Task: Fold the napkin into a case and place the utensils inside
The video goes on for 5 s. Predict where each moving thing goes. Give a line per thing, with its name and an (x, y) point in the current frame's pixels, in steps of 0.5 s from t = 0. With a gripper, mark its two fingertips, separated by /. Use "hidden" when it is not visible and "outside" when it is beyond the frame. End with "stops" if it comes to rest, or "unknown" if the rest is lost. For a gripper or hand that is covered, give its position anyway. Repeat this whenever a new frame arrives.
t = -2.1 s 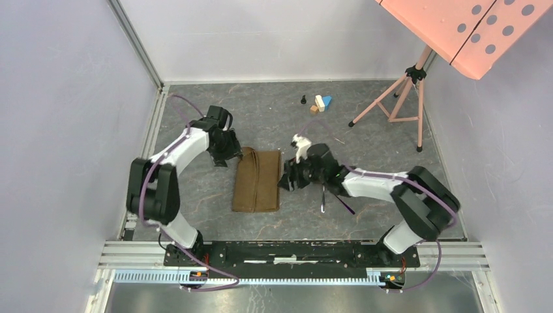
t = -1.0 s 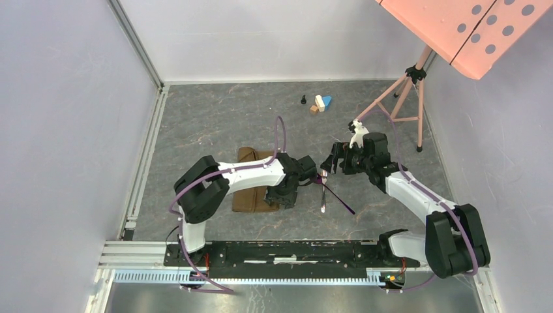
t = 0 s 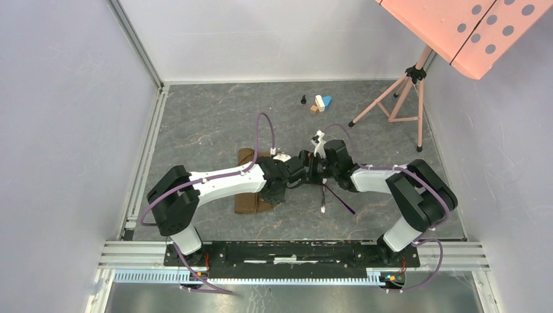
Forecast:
brown cloth napkin: (255, 181) (255, 181) (255, 181) (262, 181) (264, 179) (267, 176) (262, 177) (261, 177) (259, 176) (256, 177) (254, 177)
robot's left gripper: (273, 201)/(273, 201) (272, 201)/(272, 201) (273, 200)/(273, 200) (274, 200)/(285, 201) (256, 162)/(256, 162) (257, 167)/(257, 167) (258, 166)/(258, 166) (255, 166)/(256, 165) (243, 172)/(244, 171) stops
robot's right gripper: (285, 178)/(298, 180) (275, 177)/(285, 181) (274, 172)/(280, 174) (280, 172)/(280, 172) (277, 163)/(277, 163) (275, 160)/(275, 160) (257, 164)/(257, 164) (258, 169)/(258, 169) (256, 167)/(256, 167) (247, 170)/(247, 170) (246, 172)/(246, 172)

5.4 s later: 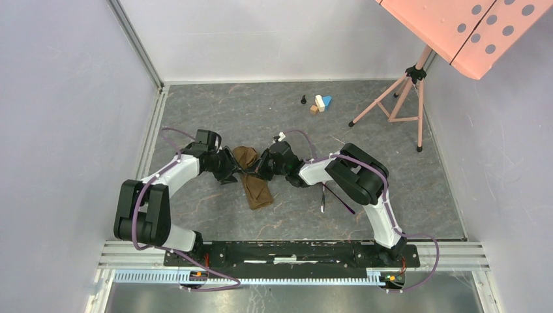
robot's left gripper: (238, 180)/(246, 173) (243, 188)/(245, 186) (247, 187)/(248, 187) (248, 186)/(248, 186) (249, 186)/(249, 186) (249, 186)/(249, 186) (248, 186)/(249, 186) (222, 168)/(231, 161) (234, 155)/(238, 154) stops
robot's right gripper: (245, 172)/(245, 172) (244, 172)/(245, 173) (248, 159)/(259, 157) (253, 156)/(263, 153) (248, 156)/(256, 153) (246, 155)/(254, 152) (250, 156)/(250, 156) stops

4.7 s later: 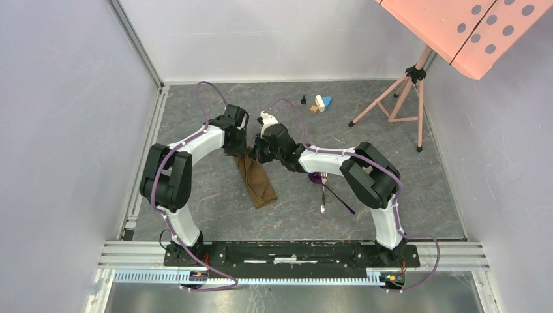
robot's right gripper: (250, 155)/(250, 155) (250, 155)/(250, 155) (246, 157)/(246, 157) (242, 161)/(242, 161) (246, 161)/(246, 161) (248, 153)/(248, 153) (240, 157)/(240, 157) (239, 159)/(243, 157) (238, 154)/(243, 151) (238, 152)/(242, 150) (239, 154)/(239, 154)

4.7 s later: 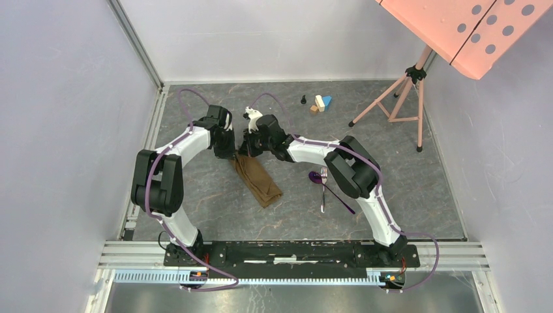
robot's left gripper: (236, 158)/(236, 158) (235, 158)/(235, 158) (233, 159)/(233, 159) (231, 161)/(231, 161) (233, 160)/(233, 160) (234, 159)/(234, 159) (233, 160)/(233, 160) (233, 159)/(233, 159) (225, 161)/(235, 156) (226, 171)/(233, 164) (230, 170)/(237, 164)
robot's right gripper: (240, 151)/(240, 151) (237, 157)/(237, 157) (236, 164)/(236, 164) (239, 164)/(241, 162) (236, 159)/(238, 158) (233, 166)/(234, 166) (239, 165)/(243, 163) (236, 159)/(237, 159) (237, 163)/(237, 163) (238, 164)/(238, 164) (241, 163)/(243, 163)

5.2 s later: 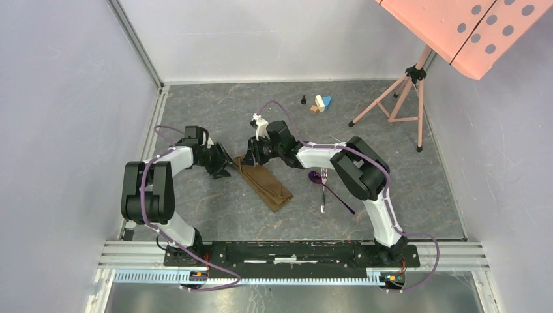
robot's left gripper: (231, 174)/(238, 167) (236, 173)/(241, 169) (231, 174)/(236, 167) (232, 171)/(237, 163) (236, 166)/(239, 162) (238, 167)/(241, 162) (242, 156)/(246, 154) (240, 166)/(244, 165) (241, 162)/(241, 162) (241, 159)/(241, 159) (243, 165)/(243, 165)

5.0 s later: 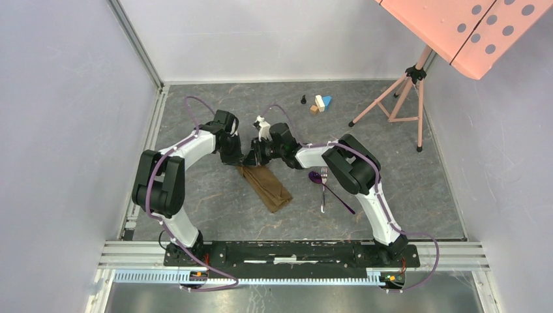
robot's left gripper: (243, 164)/(243, 164) (244, 166)/(244, 166) (245, 165)/(245, 165) (243, 164)/(246, 163) (233, 167)/(242, 162) (247, 175)/(250, 171) (248, 182)/(251, 178) (254, 181)/(255, 180) (255, 181)/(255, 181) (244, 181)/(244, 180) (253, 165)/(253, 165)
robot's right gripper: (243, 164)/(244, 163) (246, 163)/(248, 162) (244, 164)/(244, 164) (246, 163)/(249, 162) (253, 162)/(256, 159) (257, 178)/(260, 176) (258, 181)/(263, 175) (261, 179)/(261, 179) (253, 180)/(253, 180) stops

